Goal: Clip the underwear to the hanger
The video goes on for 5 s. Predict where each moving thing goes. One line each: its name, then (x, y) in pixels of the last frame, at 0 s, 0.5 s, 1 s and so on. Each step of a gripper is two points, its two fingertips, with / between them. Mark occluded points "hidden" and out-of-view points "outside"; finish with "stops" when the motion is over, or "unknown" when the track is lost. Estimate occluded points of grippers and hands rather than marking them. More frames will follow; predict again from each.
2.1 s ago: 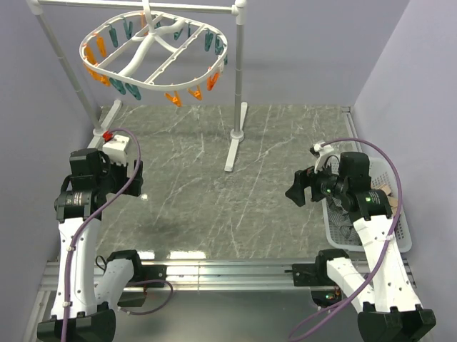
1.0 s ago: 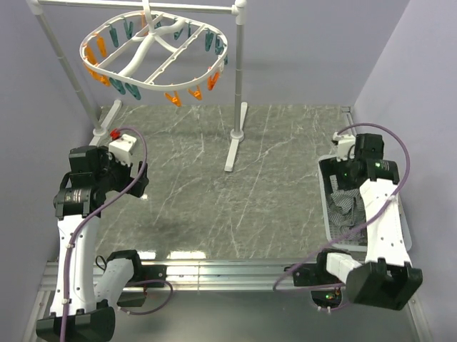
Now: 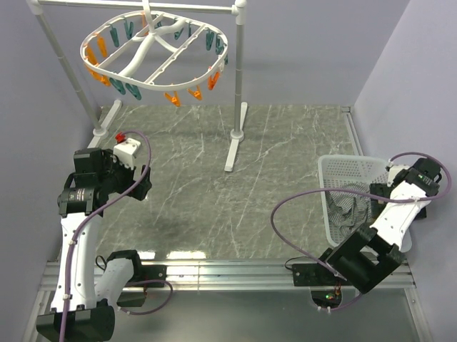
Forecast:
dark olive underwear with beige waistband: hidden hidden (386, 203) (392, 189) (349, 176) (285, 187) (270, 204) (269, 205) (269, 203) (269, 203) (259, 207)
robot's left gripper: (127, 174)/(151, 185) (128, 175)/(151, 186) (128, 174)/(151, 185) (128, 172)/(151, 183) (130, 169)/(154, 180) (137, 170)/(158, 186) (149, 177)/(166, 195) (192, 198)/(196, 221) (247, 235)/(239, 256) (268, 235)/(258, 246) (254, 233)/(253, 233)
robot's right gripper: (377, 219)/(407, 219) (374, 221)/(387, 222) (393, 220)/(393, 220) (428, 168)/(428, 168) (384, 136)/(384, 136) (303, 163)/(303, 163) (261, 183)/(261, 183) (256, 194)/(260, 192) (263, 169)/(272, 168) (270, 170)/(279, 170) (275, 172)/(283, 172)

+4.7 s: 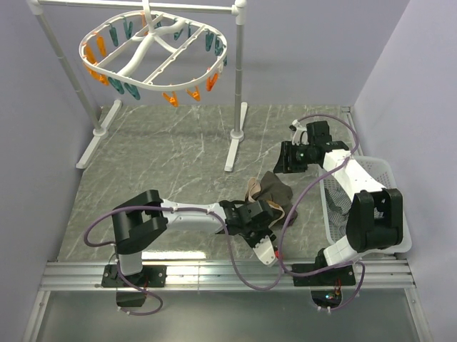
dark olive underwear with beige waistband: (269, 203) (250, 211) (236, 216) (232, 215) (234, 214) (234, 214) (229, 211) (226, 210) stops
robot's left gripper: (265, 232)/(259, 238) (230, 233)/(230, 233) (199, 231)/(199, 231) (192, 218)/(192, 218) (193, 214)/(193, 214) (193, 213)/(193, 213) (190, 199)/(187, 203) (175, 178)/(181, 197) (174, 191)/(184, 193) (178, 202)/(185, 201) (180, 196)/(184, 195)
robot's right gripper: (274, 171)/(283, 171) (274, 173)/(281, 173) (256, 203)/(259, 202) (269, 214)/(269, 214) (260, 185)/(268, 184) (254, 189)/(258, 190) (268, 184)/(268, 184) (261, 187)/(267, 188) (257, 187)/(262, 188) (254, 189)/(259, 191) (250, 186)/(256, 188)

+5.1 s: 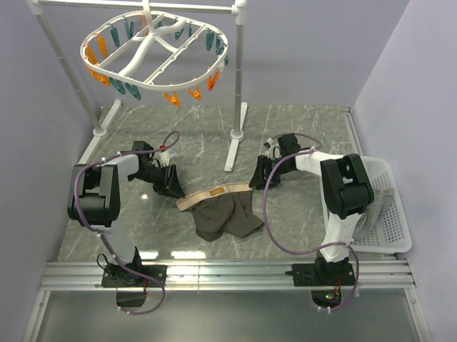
dark olive underwear with beige waistband: (224, 210) (223, 210) (222, 208) (225, 189) (230, 173) (235, 165) (239, 188) (241, 198) (241, 194) (245, 187) (238, 226)
robot's left gripper: (179, 196)/(184, 195) (176, 204)/(182, 202) (181, 202)/(181, 202) (174, 190)/(174, 190) (193, 181)/(193, 181) (184, 160)/(184, 160) (186, 163)/(186, 163) (196, 146)/(196, 146) (199, 209)/(199, 209) (191, 188)/(191, 188) (186, 214)/(186, 214)
robot's right gripper: (249, 186)/(256, 188) (245, 187)/(251, 189) (247, 188)/(247, 188) (264, 165)/(264, 165) (273, 148)/(273, 148) (284, 146)/(284, 146) (288, 145)/(288, 145) (298, 118)/(298, 118) (278, 185)/(278, 185) (280, 172)/(280, 172) (274, 195)/(274, 195)

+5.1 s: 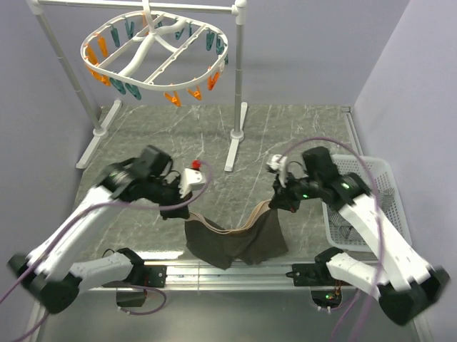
dark olive underwear with beige waistband: (236, 237) (230, 219) stops
robot's left gripper: (189, 216)/(189, 216) (189, 195)/(189, 195) (187, 188)/(196, 198) (172, 178)/(188, 200) (165, 159)/(183, 169) (137, 117)/(149, 117) (149, 102)/(159, 101) (156, 98)/(165, 97) (161, 97)/(165, 96) (162, 97)/(168, 96) (164, 98)/(170, 97)
robot's right gripper: (269, 204)/(269, 204) (266, 191)/(266, 191) (263, 190)/(272, 185) (281, 155)/(298, 145) (273, 151)/(289, 137) (230, 140)/(243, 123) (198, 120)/(211, 104) (187, 117)/(199, 101) (181, 118)/(191, 102) (175, 114)/(185, 99) (172, 109)/(180, 97)

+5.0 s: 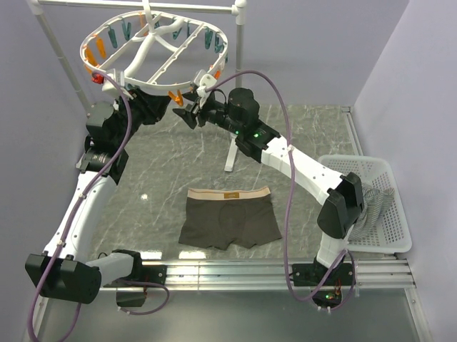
robot's right gripper: (172, 110)/(181, 96) (173, 105)/(176, 102) (172, 106)/(175, 103) (172, 107)/(174, 104) (171, 107)/(173, 104) (171, 107)/(173, 104) (170, 108)/(173, 104) (172, 118)/(178, 107) (197, 157)/(205, 142) (203, 190)/(212, 176) (205, 200)/(217, 188)

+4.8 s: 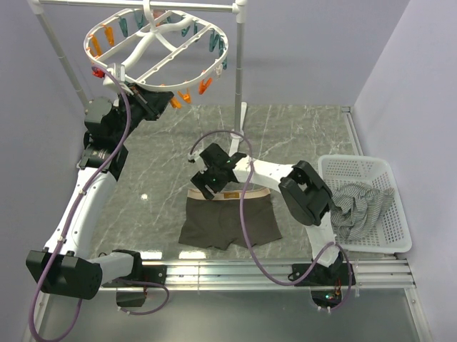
dark olive underwear with beige waistband: (230, 219) (229, 217) (231, 219) (216, 194) (209, 177) (206, 168) (202, 161) stops
robot's left gripper: (170, 93)/(170, 93) (170, 93)/(170, 93) (170, 94)/(170, 93) (169, 98)/(169, 98) (170, 102)/(170, 102) (170, 103)/(171, 103) (172, 105)/(172, 105) stops
robot's right gripper: (206, 198)/(217, 185) (208, 198)/(211, 194) (212, 194)/(212, 194) (201, 167)/(201, 167) (196, 148)/(196, 148) (194, 140)/(194, 140) (192, 135)/(192, 135) stops

